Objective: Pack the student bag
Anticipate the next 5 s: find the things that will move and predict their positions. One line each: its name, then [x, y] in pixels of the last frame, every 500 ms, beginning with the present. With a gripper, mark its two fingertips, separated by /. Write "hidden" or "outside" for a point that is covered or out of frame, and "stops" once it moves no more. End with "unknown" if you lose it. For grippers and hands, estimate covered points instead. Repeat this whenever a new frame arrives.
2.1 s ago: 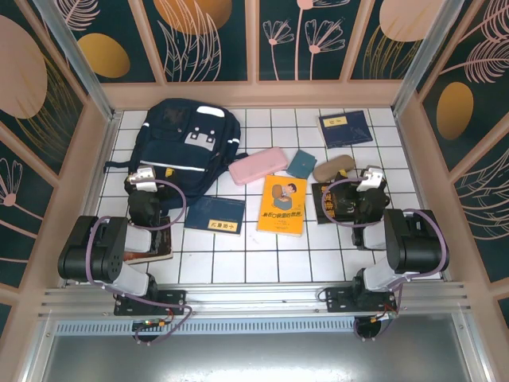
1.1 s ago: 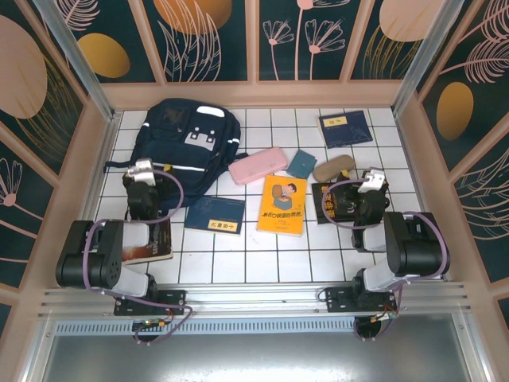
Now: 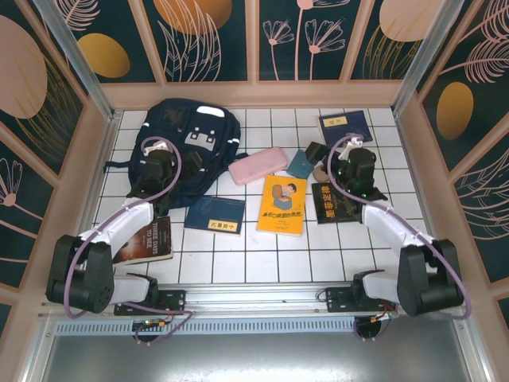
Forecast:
navy backpack: [184, 152] [184, 152] [184, 152] [187, 154] [206, 160] [225, 163] [221, 159] [222, 158] stops
blue notebook with yellow label: [215, 215] [215, 215] [215, 215] [220, 218] [243, 231] [269, 246] stops
pink pencil case: [258, 166] [258, 166] [258, 166] [260, 166] [275, 163] [295, 159] stops
yellow book: [282, 205] [282, 205] [282, 205] [283, 205] [291, 209] [304, 215] stops
small teal wallet: [301, 165] [301, 165] [301, 165] [301, 165] [308, 164] [319, 162] stops
robot's left gripper: [171, 167]/[193, 157] [176, 186]/[194, 181] [190, 187]/[208, 188] [203, 187]/[204, 187] [243, 187]/[243, 187] [268, 187]/[269, 187] [256, 176]/[270, 177] [226, 164]/[238, 165] [219, 179]/[232, 182] [219, 176]/[238, 183] [225, 171]/[239, 180]
robot's right gripper: [312, 145]/[331, 154] [288, 151]/[309, 157] [284, 158]/[305, 163] [286, 155]/[306, 160] [326, 152]/[343, 165] [328, 150]/[345, 165] [316, 152]/[333, 164] [290, 161]/[304, 164] [276, 149]/[284, 150] [270, 149]/[279, 151] [279, 155]/[287, 158]

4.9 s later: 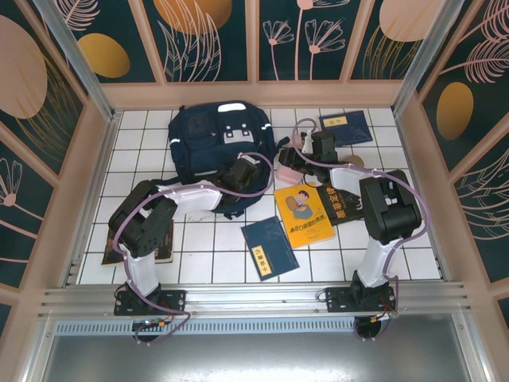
navy backpack: [223, 155] [222, 154] [222, 154] [222, 154] [222, 154] [220, 153] [217, 152] [214, 153] stops
robot's left gripper: [224, 172]/[239, 181] [241, 157]/[253, 163] [250, 162]/[260, 167] [246, 165]/[246, 165] [254, 157]/[266, 164] [251, 159]/[262, 165] [251, 161]/[252, 161] [240, 153]/[240, 154] [238, 156]/[238, 156] [234, 146]/[235, 146] [239, 150]/[243, 152]
robot's right gripper: [280, 156]/[288, 160] [288, 154]/[296, 159] [293, 150]/[301, 155] [292, 151]/[300, 156] [291, 151]/[299, 156] [291, 150]/[300, 156] [291, 150]/[300, 156] [279, 152]/[287, 156] [267, 143]/[273, 146] [256, 148]/[262, 151] [267, 152]/[274, 156]

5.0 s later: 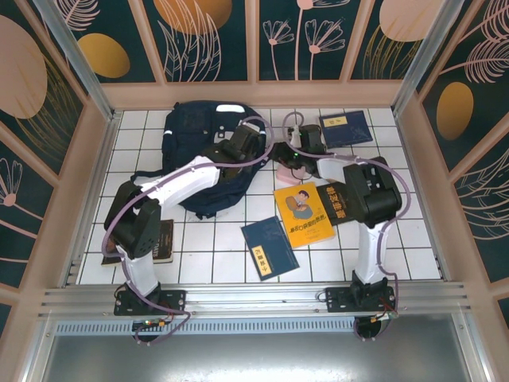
robot's left gripper: [239, 150]/[242, 151] [244, 175]/[253, 182] [240, 176]/[241, 176] [238, 158]/[239, 158] [235, 155]/[235, 155] stops
robot's right gripper: [267, 152]/[273, 156] [284, 144]/[291, 149] [284, 142]/[291, 147] [271, 147]/[277, 150] [263, 148]/[268, 149] [254, 145]/[260, 144] [253, 149]/[256, 149] [255, 150]/[258, 150] [253, 147]/[256, 146] stops

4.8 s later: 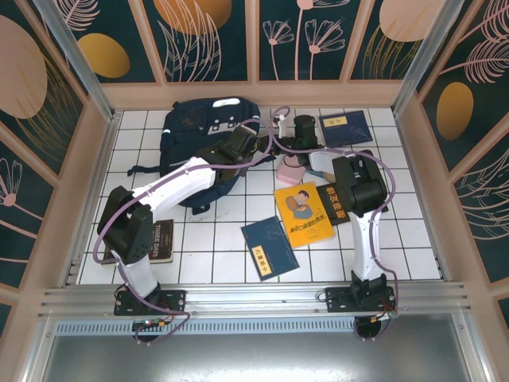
robot's left gripper: [234, 155]/[235, 155] [234, 155]/[235, 155] [234, 155]/[235, 155] [238, 154]/[238, 155] [245, 148]/[245, 148] [252, 138]/[253, 138] [244, 144]/[245, 144] [236, 137]/[248, 137] [205, 138]/[225, 139] [179, 173]/[191, 169] [189, 199]/[199, 195]
robot's right gripper: [254, 143]/[257, 143] [253, 145]/[255, 144] [254, 147]/[254, 147] [251, 156]/[251, 156] [251, 166]/[251, 166] [226, 184]/[226, 184] [196, 183]/[196, 183] [194, 197]/[194, 197] [196, 205]/[205, 195] [231, 177]/[243, 171] [228, 171]/[240, 166]

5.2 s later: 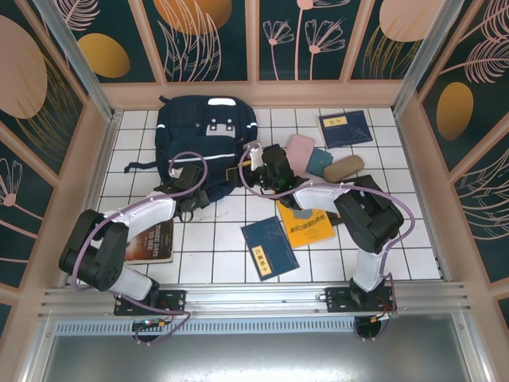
navy backpack: [204, 149] [204, 149] [204, 149] [202, 148] [203, 148] [194, 154] [194, 158] [195, 158] [197, 157] [207, 156] [210, 155]
robot's left gripper: [191, 199]/[200, 196] [191, 196]/[192, 195] [192, 195]/[193, 195] [192, 195]/[193, 195] [189, 195]/[190, 195] [158, 199]/[159, 199] [158, 199]/[158, 198] [162, 197]/[162, 197] [163, 197]/[164, 196] [167, 196]/[167, 196] [165, 190]/[165, 189]
robot's right gripper: [227, 171]/[239, 166] [218, 166]/[230, 162] [225, 157]/[238, 158] [229, 157]/[236, 159] [236, 156]/[236, 156] [240, 148]/[241, 148] [241, 148]/[248, 150] [226, 181]/[235, 185] [229, 178]/[229, 178] [251, 158]/[251, 158] [254, 158]/[254, 158]

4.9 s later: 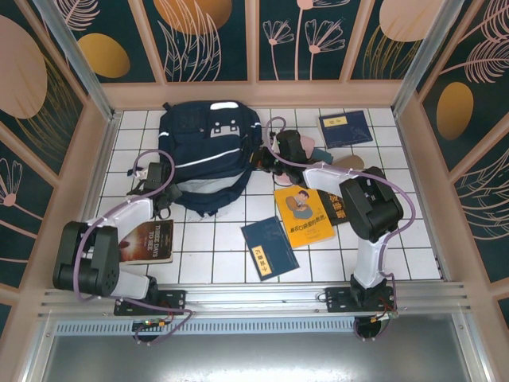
robot's left gripper: [165, 193]/[165, 193] [160, 190]/[165, 186] [150, 173]/[165, 164] [199, 172]/[215, 171] [208, 170]/[227, 174] [213, 169]/[214, 170] [207, 157]/[208, 157] [209, 146]/[210, 146] [212, 142]/[213, 142] [214, 143]/[215, 143] [216, 145]/[217, 145]
robot's right gripper: [253, 158]/[253, 158] [255, 154]/[255, 155] [259, 141]/[259, 141] [255, 139]/[255, 139] [254, 140]/[254, 140] [252, 140]/[252, 140] [251, 135]/[264, 141] [267, 144]/[287, 150] [294, 170]/[313, 177] [309, 190]/[329, 199] [311, 201]/[330, 211]

